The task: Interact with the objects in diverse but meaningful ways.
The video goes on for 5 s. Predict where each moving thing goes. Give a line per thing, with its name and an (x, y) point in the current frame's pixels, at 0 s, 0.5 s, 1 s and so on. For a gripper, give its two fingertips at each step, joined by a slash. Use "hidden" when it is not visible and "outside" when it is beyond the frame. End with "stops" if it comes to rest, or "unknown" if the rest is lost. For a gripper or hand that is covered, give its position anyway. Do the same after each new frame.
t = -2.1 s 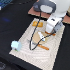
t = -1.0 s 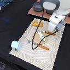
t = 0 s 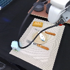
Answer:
red toy tomato: (60, 21) (54, 29) hidden hidden hidden hidden hidden (35, 58) stops
gripper: (57, 22)/(62, 18) (51, 30)/(57, 25) (42, 39)/(49, 35) (34, 52)/(41, 48) (31, 59)/(37, 55) (31, 60)/(38, 56) (33, 58)/(45, 52) (39, 47)/(51, 40) (47, 38)/(57, 31) (46, 34)/(54, 28) (43, 33)/(51, 27)

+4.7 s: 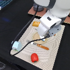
white and blue toy fish: (41, 36) (41, 36) (41, 36) (41, 36) (42, 36) (44, 34) (49, 29) (54, 17) (56, 18) (54, 23) (53, 27)
gripper: (45, 34)/(53, 28) (42, 33)/(50, 28) (40, 35)/(47, 30) (38, 37)/(45, 32) (38, 37)/(44, 33) (40, 36)/(42, 34) (45, 29)/(48, 27) (52, 16)/(54, 14) (54, 17)/(55, 15) (52, 23)/(54, 21) (51, 24)/(54, 20)

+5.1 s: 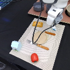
yellow toy bread loaf: (38, 24) (38, 24) (38, 24) (38, 24) (38, 24) (38, 24) (38, 24) (38, 24) (37, 24) (36, 25) (37, 25)
gripper: (51, 23)/(55, 19) (52, 15)/(56, 10) (48, 7)/(52, 3) (46, 6)/(48, 1) (45, 5)/(47, 1) (43, 9)/(45, 4) (40, 16)/(42, 10) (39, 21)/(42, 15) (38, 26)/(41, 20) (37, 28)/(39, 23) (37, 27)/(39, 24)

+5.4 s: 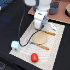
yellow toy bread loaf: (38, 24) (39, 15) (34, 16) (29, 19) hidden hidden hidden (27, 33) stops
gripper: (39, 26)/(41, 22) (41, 16)/(43, 13) (37, 14)/(39, 10) (31, 19)/(33, 15) (27, 28)/(30, 23) (27, 33)/(30, 28) (27, 36)/(30, 31) (26, 35)/(30, 27) (20, 26)/(26, 19) (14, 21)/(23, 14) (9, 21)/(23, 18)

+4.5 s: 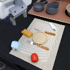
light blue milk carton: (16, 46) (16, 46) (16, 46) (16, 46) (16, 46) (16, 46) (16, 46) (16, 46) (17, 46) (21, 43) (30, 34)
gripper: (14, 21)/(23, 14) (9, 21)/(23, 18) (6, 22)/(19, 24) (5, 27)/(17, 29) (7, 33)/(19, 35) (10, 38)/(21, 41) (10, 42)/(20, 46) (11, 44)/(19, 47) (13, 45)/(19, 47) (16, 43)/(23, 45) (25, 33)/(33, 34)

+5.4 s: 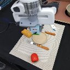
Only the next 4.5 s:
light blue milk carton: (35, 29) (40, 23) (45, 17) (44, 20) (43, 23) (43, 25) stops
gripper: (31, 29)/(39, 29) (36, 22)/(44, 22) (41, 16)/(48, 15) (42, 17)/(48, 16) (40, 22)/(46, 22) (38, 25)/(45, 24) (41, 20)/(50, 19) (42, 11)/(52, 9) (41, 9)/(52, 7) (35, 15)/(47, 14)

